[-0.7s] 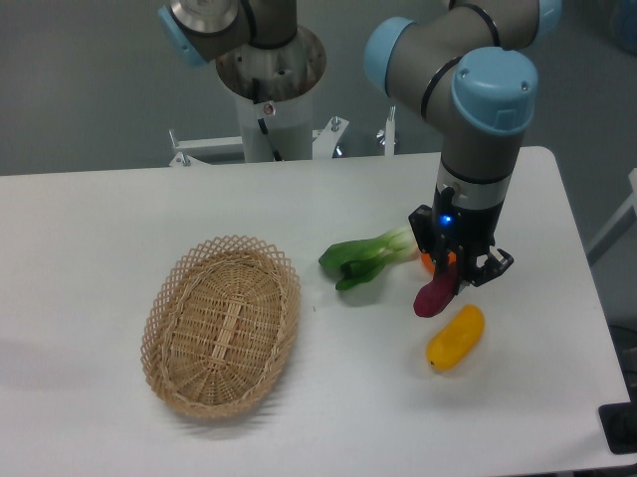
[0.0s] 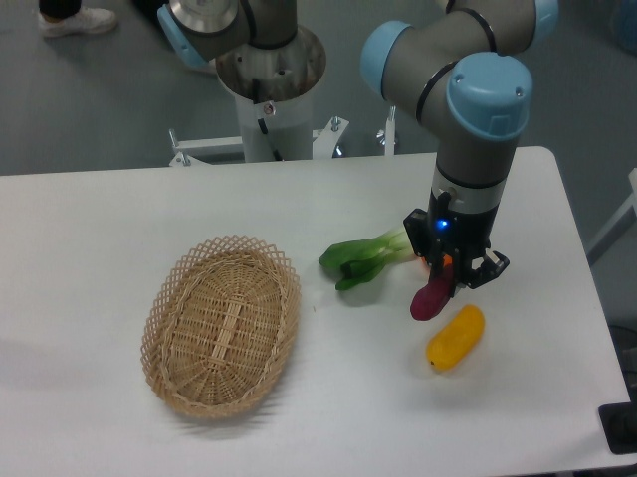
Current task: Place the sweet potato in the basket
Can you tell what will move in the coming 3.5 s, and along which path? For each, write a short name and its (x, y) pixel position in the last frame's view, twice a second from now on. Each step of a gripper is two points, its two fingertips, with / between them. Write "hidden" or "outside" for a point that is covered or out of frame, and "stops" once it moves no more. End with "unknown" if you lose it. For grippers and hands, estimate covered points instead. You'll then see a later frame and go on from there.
purple sweet potato: (435, 295) (376, 321) (298, 329) (246, 322) (229, 316) (229, 320) (228, 324) (228, 327)
gripper: (448, 290)/(437, 283) (414, 310)/(402, 305) (302, 328)/(290, 323) (250, 314)/(241, 309) (237, 314)/(229, 308) (247, 324)/(212, 298) (267, 341)/(220, 319) (370, 334)/(308, 323)

